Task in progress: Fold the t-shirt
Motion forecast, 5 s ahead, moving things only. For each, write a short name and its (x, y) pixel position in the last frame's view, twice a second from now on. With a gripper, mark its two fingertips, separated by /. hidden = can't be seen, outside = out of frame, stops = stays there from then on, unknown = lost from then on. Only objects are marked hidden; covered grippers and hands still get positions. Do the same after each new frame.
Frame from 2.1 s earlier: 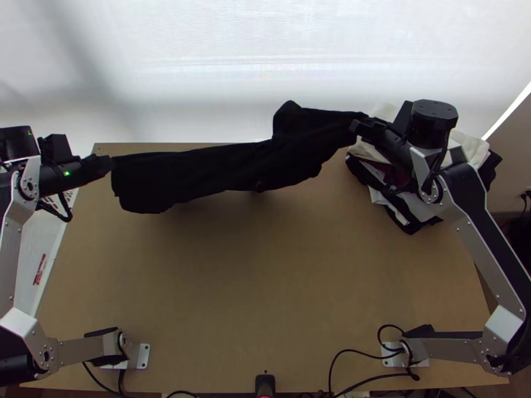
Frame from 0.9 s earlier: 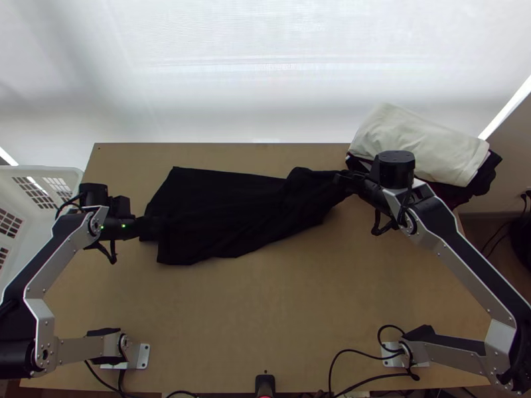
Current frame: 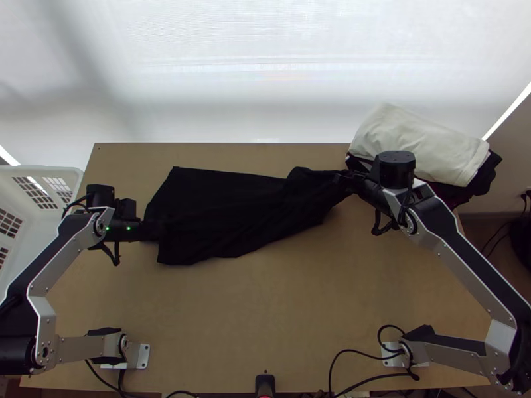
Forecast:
black t-shirt: (242, 211) (242, 211) (242, 207) (248, 182) (253, 158) (258, 156) (259, 237) (248, 275) (249, 271) (247, 262) (244, 244)
robot's left gripper: (162, 230)/(162, 230) (161, 230)/(161, 230) (149, 208)/(149, 208) (118, 148)/(118, 148) (41, 102)/(68, 83) outside/(7, 63) outside (46, 194)/(71, 180) (86, 197)/(110, 184) (107, 186)/(128, 170) (114, 175)/(130, 162)
robot's right gripper: (347, 172)/(347, 172) (348, 171)/(348, 171) (354, 167)/(354, 167) (372, 126)/(372, 126) (440, 38)/(440, 38) (485, 116)/(485, 116) outside (437, 236)/(437, 236) (372, 210)/(372, 210) (341, 186)/(341, 186) (331, 163)/(331, 163)

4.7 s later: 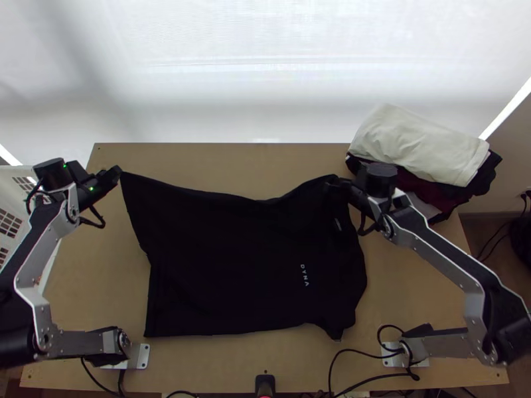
black t-shirt: (246, 259) (242, 234) stops
robot's left gripper: (118, 172)/(121, 170) (112, 172)/(131, 156) (127, 164)/(127, 164) (114, 154)/(114, 154) (110, 152)/(110, 152) (126, 170)/(126, 170) (119, 174)/(119, 174) (116, 177)/(116, 177) (138, 263)/(138, 263) (142, 303)/(142, 303) (140, 303)/(140, 303)
robot's right gripper: (334, 174)/(334, 174) (330, 156)/(330, 156) (327, 148)/(327, 148) (347, 157)/(347, 157) (363, 223)/(363, 223) (354, 250)/(354, 250) (350, 249)/(350, 249) (342, 252)/(342, 252) stops

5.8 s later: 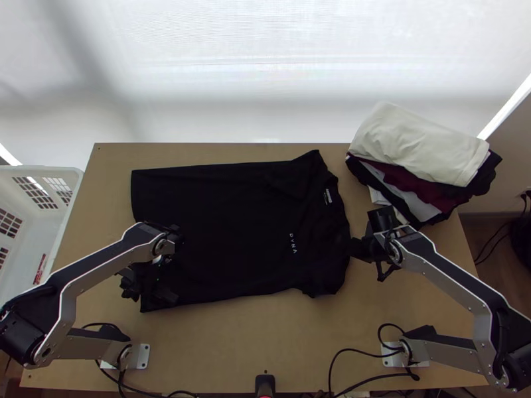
black t-shirt: (241, 230) (241, 230) (241, 230) (243, 217) (245, 197) (242, 167) (236, 136) (253, 152) (264, 189) (254, 309) (251, 284)
robot's left gripper: (144, 304)/(144, 304) (142, 305)/(142, 305) (141, 303)/(141, 303) (134, 280)/(134, 280) (124, 203)/(130, 202) (76, 147)/(94, 119) (30, 104)/(39, 68) (6, 81)/(13, 44) outside (29, 196)/(36, 184) (88, 195)/(103, 176)
robot's right gripper: (347, 249)/(347, 249) (349, 248)/(349, 248) (350, 246)/(350, 246) (357, 235)/(357, 235) (354, 186)/(381, 197) (359, 104)/(383, 124) (392, 42)/(417, 65) (415, 36)/(436, 50) outside (475, 233)/(502, 224) (360, 185)/(379, 189)

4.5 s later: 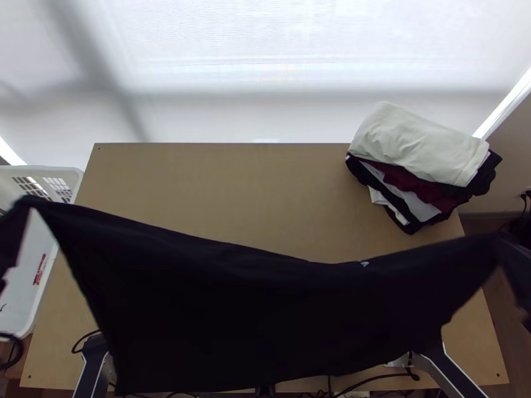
black t-shirt: (254, 309) (251, 284) (248, 259) (246, 244) (246, 236) (246, 237) (246, 238) (246, 242) (246, 246) stops
robot's left gripper: (29, 196)/(36, 184) (88, 195)/(103, 176) (106, 193)/(122, 172) (115, 189)/(132, 167) (122, 182)/(140, 163) (131, 174)/(134, 170) (127, 192)/(146, 172) (120, 209)/(139, 189) (121, 222)/(139, 203) (141, 232)/(141, 232) (128, 231)/(128, 231)
robot's right gripper: (475, 233)/(502, 224) (360, 185)/(379, 189) (337, 174)/(337, 174) (331, 166)/(331, 166) (328, 153)/(328, 153) (327, 155)/(327, 155) (330, 172)/(330, 172) (336, 179)/(336, 179) (340, 194)/(340, 194) (345, 201)/(345, 201) (354, 218)/(354, 218)

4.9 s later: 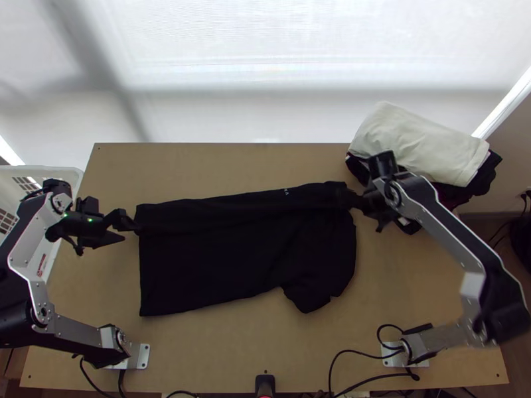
black t-shirt: (246, 247) (246, 247) (246, 247) (246, 247) (246, 247) (246, 247) (246, 247) (246, 246) (245, 245) (244, 241) (243, 234)
robot's left gripper: (131, 232)/(131, 232) (122, 223)/(122, 223) (119, 217)/(119, 217) (119, 227)/(119, 227) (118, 234)/(118, 234) (125, 285)/(125, 285) (133, 303)/(133, 303) (141, 312)/(141, 312) (145, 309)/(145, 309) (140, 290)/(140, 290) (132, 247)/(132, 247)
robot's right gripper: (353, 208)/(353, 208) (353, 266)/(353, 266) (353, 279)/(353, 279) (345, 276)/(345, 276) (340, 275)/(340, 275) (338, 268)/(338, 268) (323, 256)/(350, 266) (324, 253)/(352, 264) (326, 251)/(353, 262) (330, 241)/(357, 253) (338, 226)/(345, 229)

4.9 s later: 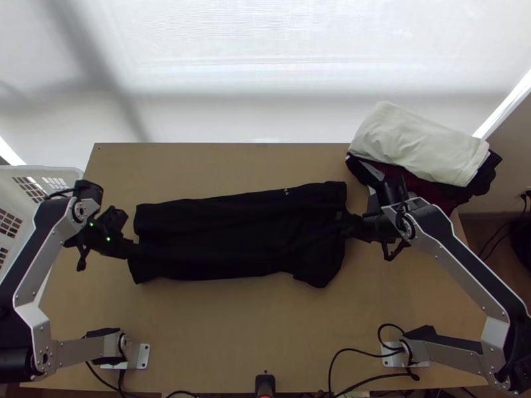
black t-shirt: (243, 235) (242, 229) (240, 222) (235, 219) (236, 219) (236, 219) (236, 219) (237, 219) (238, 218) (187, 221) (210, 214)
robot's left gripper: (134, 255)/(134, 255) (129, 238)/(129, 238) (126, 222)/(126, 222) (128, 205)/(128, 205) (130, 198)/(130, 198) (126, 210)/(126, 210) (132, 219)/(132, 219) (144, 226)/(144, 226) (161, 226)/(161, 226) (108, 221)/(108, 221) (161, 191)/(161, 191)
robot's right gripper: (328, 223)/(355, 234) (325, 213)/(352, 224) (319, 188)/(345, 200) (319, 177)/(337, 186) (326, 163)/(326, 163) (321, 151)/(321, 151) (324, 147)/(324, 147) (323, 145)/(323, 145) (326, 143)/(326, 143) (329, 143)/(329, 143) (332, 143)/(332, 143)

